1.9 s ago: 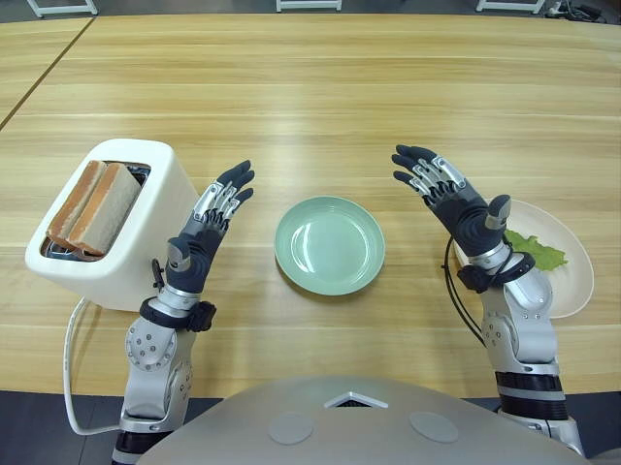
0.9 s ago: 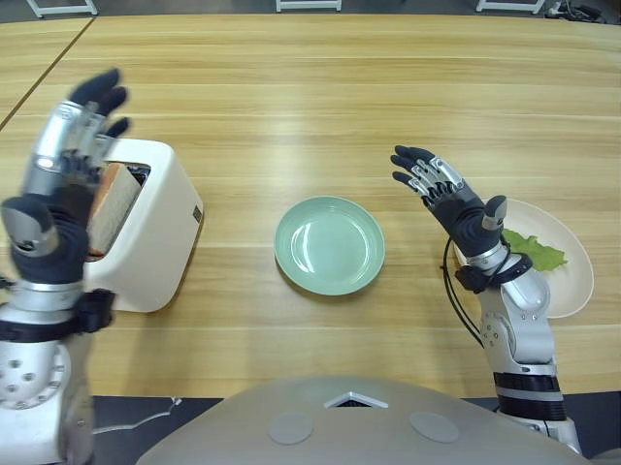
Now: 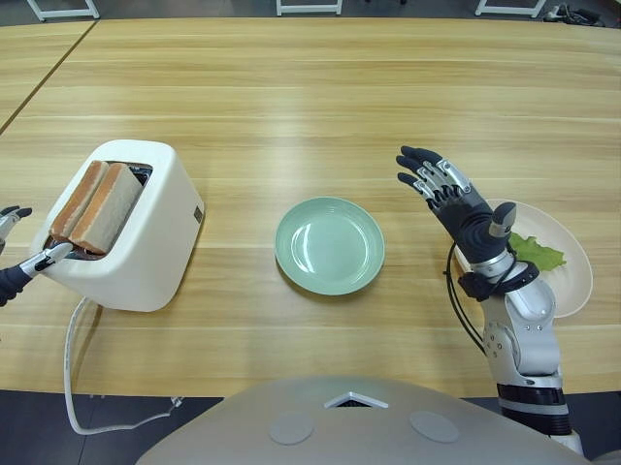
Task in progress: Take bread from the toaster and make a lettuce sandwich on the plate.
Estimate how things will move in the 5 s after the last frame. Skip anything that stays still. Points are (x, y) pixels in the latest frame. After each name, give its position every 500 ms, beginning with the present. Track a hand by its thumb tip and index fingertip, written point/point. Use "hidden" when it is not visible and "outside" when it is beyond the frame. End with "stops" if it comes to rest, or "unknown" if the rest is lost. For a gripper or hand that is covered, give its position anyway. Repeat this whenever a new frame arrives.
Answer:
white bread slice: (84, 206) (84, 206) (73, 205) (75, 207) (76, 200) (148, 207) (231, 217) (314, 226) (327, 235) stops
white bread slice: (109, 210) (110, 205) (101, 213) (99, 217) (99, 218) (97, 218) stops
left robot hand: (69, 247)/(18, 208) (83, 239)/(32, 199) (64, 242)/(35, 206) (64, 230)/(48, 206) (59, 215)/(49, 197) (142, 222)/(137, 204) (238, 232)/(240, 213) (334, 242)/(342, 222) (355, 269)/(354, 224) (322, 268)/(322, 205) (279, 249)/(287, 184)
right robot hand: (511, 204)/(402, 148) (511, 204)/(402, 148) (511, 204)/(402, 147) (511, 204)/(402, 147) (505, 205)/(398, 150) (506, 193)/(401, 137) (509, 179)/(405, 122) (512, 165)/(410, 107) (485, 193)/(415, 131) (483, 238)/(454, 181) (499, 261)/(494, 221)

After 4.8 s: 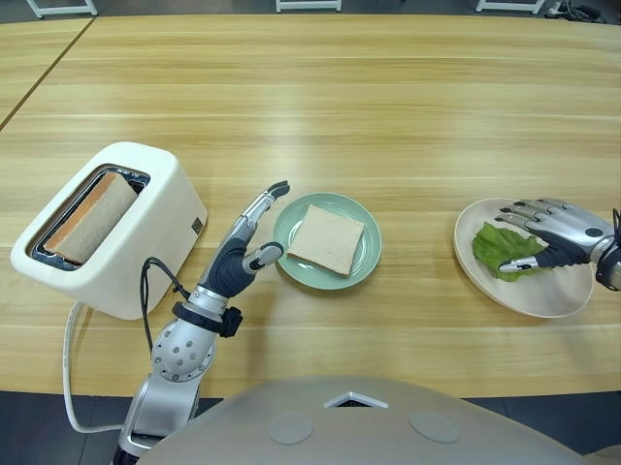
white bread slice: (92, 218) (92, 218) (92, 218) (92, 218) (92, 218) (92, 218) (92, 218) (92, 218) (95, 212) (115, 196) (198, 161)
green lettuce leaf: (515, 252) (514, 244) (494, 228) (402, 196) (331, 232) (324, 242) (320, 248) stops
left robot hand: (279, 248)/(287, 183) (278, 251)/(286, 185) (276, 251)/(284, 185) (269, 246)/(280, 180) (268, 246)/(280, 176) (270, 253)/(281, 165) (233, 256)/(232, 170) (138, 254)/(107, 199) (90, 235)/(56, 201) (95, 202)/(74, 179) (183, 154)/(165, 127)
right robot hand: (501, 268)/(496, 219) (497, 253)/(491, 224) (481, 235)/(471, 219) (406, 216)/(387, 194) (337, 248)/(317, 224) (349, 257)/(321, 204) (360, 263)/(328, 193) (368, 264)/(339, 195) (371, 266)/(343, 197) (371, 264)/(344, 196) (373, 247)/(351, 179)

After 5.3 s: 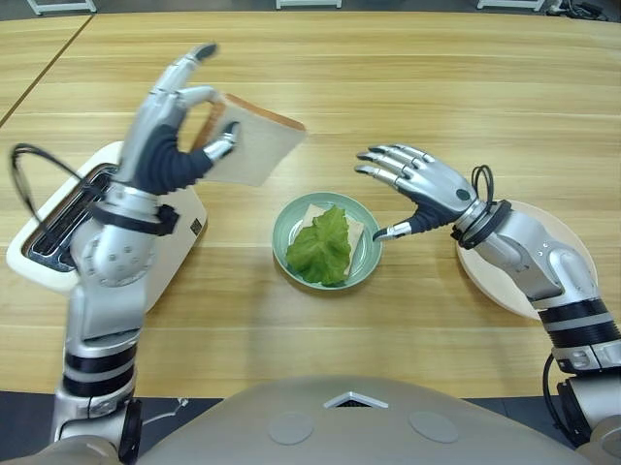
white bread slice: (326, 239) (324, 234) (321, 230) (319, 227) (317, 224) (314, 221) (310, 215) (308, 213) (308, 214) (307, 206) (305, 190)
white bread slice: (248, 139) (292, 184) (335, 229) (332, 221) (329, 214) (325, 208) (317, 206) (313, 205) (313, 207) (312, 198) (311, 181)
green lettuce leaf: (320, 248) hidden hidden hidden hidden (309, 231) (304, 225) (302, 223) (302, 224) (301, 214) (300, 197)
green plate: (327, 241) (324, 234) (321, 228) (319, 225) (316, 222) (313, 219) (309, 214) (307, 212) (307, 213) (306, 203) (305, 187)
left robot hand: (236, 125)/(219, 95) (289, 190)/(286, 162) (342, 256)/(352, 230) (339, 245)/(349, 221) (336, 235)/(345, 212) (332, 231)/(340, 204) (326, 252)/(327, 203) (316, 233)/(306, 161) (276, 273)/(271, 233) (267, 299)/(268, 277) (291, 276)/(289, 238)
right robot hand: (374, 237)/(355, 169) (385, 223)/(373, 156) (396, 209)/(390, 144) (392, 212)/(386, 147) (389, 214)/(381, 149) (386, 217)/(377, 152) (384, 219)/(374, 154) (372, 240)/(355, 177) (376, 296)/(361, 259) (376, 311)/(364, 284) (363, 286)/(348, 249)

